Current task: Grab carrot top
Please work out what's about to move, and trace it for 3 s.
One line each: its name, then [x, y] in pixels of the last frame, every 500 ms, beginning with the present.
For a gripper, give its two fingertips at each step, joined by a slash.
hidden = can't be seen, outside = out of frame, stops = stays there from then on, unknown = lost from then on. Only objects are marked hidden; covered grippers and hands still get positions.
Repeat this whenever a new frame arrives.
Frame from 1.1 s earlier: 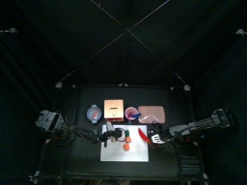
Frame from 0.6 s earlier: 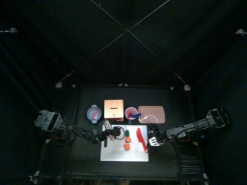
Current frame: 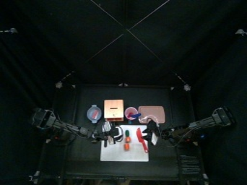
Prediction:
robot's left gripper: [121, 127]/[122, 136] [118, 129]/[118, 140] [118, 128]/[118, 138] [117, 126]/[118, 135] [120, 125]/[121, 134] [124, 127]/[130, 133] [124, 138]/[132, 141]
robot's right gripper: [141, 139]/[143, 132] [140, 137]/[141, 129] [141, 137]/[141, 129] [140, 135]/[141, 127] [140, 135]/[141, 127] [141, 133]/[142, 126] [142, 133]/[144, 126]

